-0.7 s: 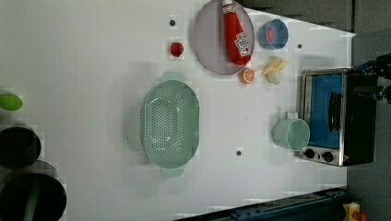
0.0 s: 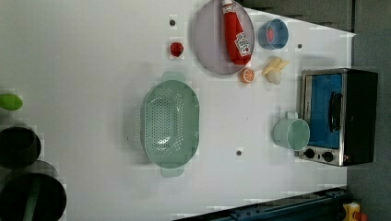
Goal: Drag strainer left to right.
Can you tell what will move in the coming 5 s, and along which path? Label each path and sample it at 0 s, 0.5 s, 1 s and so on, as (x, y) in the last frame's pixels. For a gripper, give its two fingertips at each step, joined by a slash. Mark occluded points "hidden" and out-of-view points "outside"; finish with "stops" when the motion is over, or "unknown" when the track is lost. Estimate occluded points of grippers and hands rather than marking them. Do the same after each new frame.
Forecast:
green oval strainer: (170, 124) (170, 124) (170, 124) (170, 124) (171, 124) (172, 124) (177, 124) (186, 124) (205, 121) (227, 116) (240, 116)
black robot gripper: outside outside (187, 134)/(208, 159) (165, 126)/(179, 154) (160, 120)/(168, 149) (171, 111)/(176, 139) (182, 109)/(186, 137) (194, 109)/(198, 137) (212, 107)/(215, 133) (231, 103)/(233, 129) (245, 103)/(246, 128)

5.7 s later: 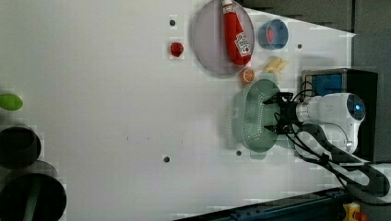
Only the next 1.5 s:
black robot gripper: (263, 103)/(264, 127) (268, 104)/(271, 128) (269, 104)/(276, 126) (297, 93)/(309, 117)

